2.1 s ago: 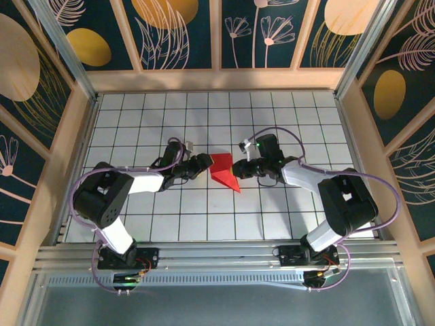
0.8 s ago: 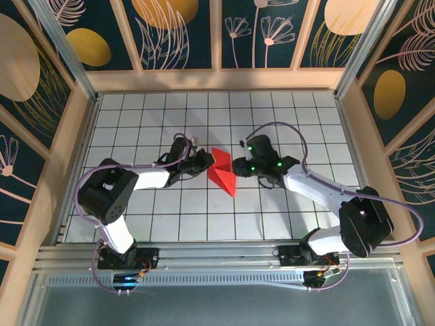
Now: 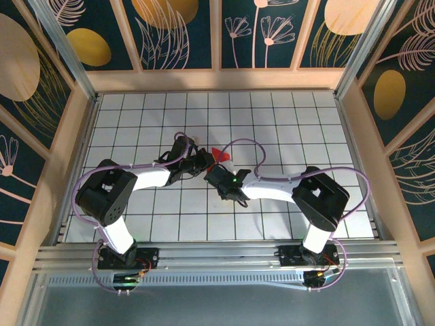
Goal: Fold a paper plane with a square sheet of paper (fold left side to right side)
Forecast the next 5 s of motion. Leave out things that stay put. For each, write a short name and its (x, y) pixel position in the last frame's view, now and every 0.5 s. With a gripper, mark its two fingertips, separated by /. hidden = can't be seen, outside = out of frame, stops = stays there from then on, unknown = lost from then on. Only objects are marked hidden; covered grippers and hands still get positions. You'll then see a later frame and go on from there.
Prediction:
red folded paper: (220, 170) (220, 170) (220, 173) (219, 176) (219, 179) stops
robot's left gripper: (214, 161)/(214, 160) (214, 160)/(214, 160) (211, 161)/(214, 159) (194, 154)/(202, 149) (201, 172)/(209, 168) (210, 178)/(218, 175) (212, 178)/(220, 174) stops
robot's right gripper: (227, 188)/(235, 186) (228, 187)/(231, 186) (229, 188)/(230, 188) (230, 189)/(230, 189) (229, 194)/(229, 194) (228, 195)/(229, 195) (228, 195)/(228, 195) (228, 195)/(229, 195) (226, 193)/(229, 193) (225, 183)/(231, 183) (226, 182)/(227, 183)

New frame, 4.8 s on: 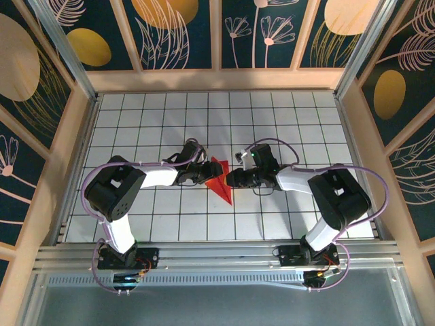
robot's left gripper: (212, 176)/(221, 172) (212, 176)/(221, 172) (212, 176)/(221, 172) (212, 176)/(221, 172) (212, 176)/(221, 172) (211, 175)/(220, 172) (218, 168)/(220, 167) (222, 171)/(223, 171) (219, 173)/(220, 173) stops
robot's right gripper: (225, 182)/(228, 182) (229, 182)/(229, 182) (230, 183)/(230, 183) (229, 183)/(229, 183) (229, 184)/(229, 184) (229, 185)/(229, 185) (229, 185)/(229, 185) (229, 185)/(229, 185) (229, 185)/(229, 185) (228, 184)/(229, 185) (231, 172)/(234, 173)

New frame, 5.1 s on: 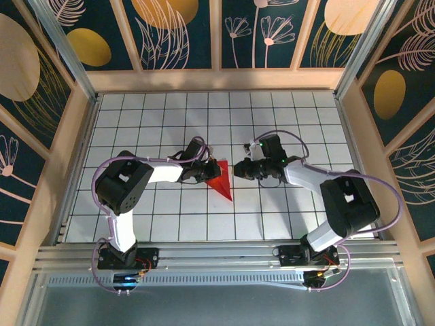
robot's right gripper: (232, 173)/(233, 174) (224, 194)/(224, 194) (224, 194)/(224, 194) (224, 196)/(224, 196) (223, 199)/(223, 199) (223, 200)/(223, 200) (223, 202)/(224, 202) (222, 194)/(222, 194) (224, 194)/(224, 194) (224, 200)/(225, 200) (224, 200)/(224, 200)

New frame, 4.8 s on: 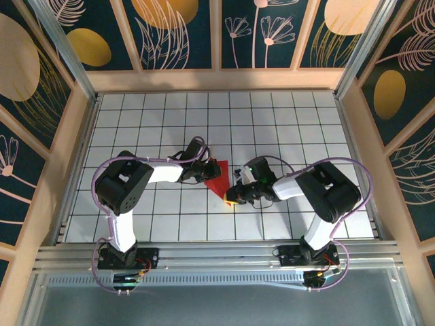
robot's left gripper: (219, 174)/(219, 174) (219, 174)/(219, 174) (219, 174)/(219, 174) (219, 174)/(219, 174) (219, 174)/(219, 174) (218, 174)/(218, 174) (215, 168)/(216, 167) (215, 177)/(215, 177) (215, 175)/(215, 175) (211, 169)/(212, 169) (213, 170)/(214, 169)
robot's right gripper: (224, 200)/(224, 200) (224, 192)/(224, 192) (224, 190)/(224, 190) (224, 196)/(224, 196) stops

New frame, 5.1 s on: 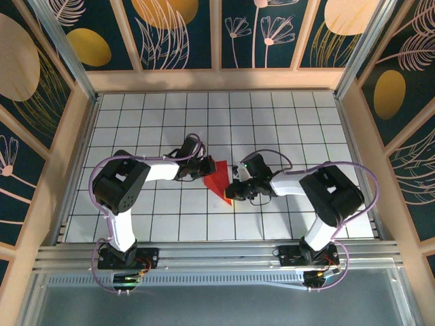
robot's right gripper: (225, 196)/(225, 196) (223, 182)/(223, 182) (221, 188)/(221, 188) (221, 188)/(221, 188) (223, 197)/(223, 197) (224, 200)/(224, 200) (225, 201)/(225, 201) (225, 197)/(225, 197) stops

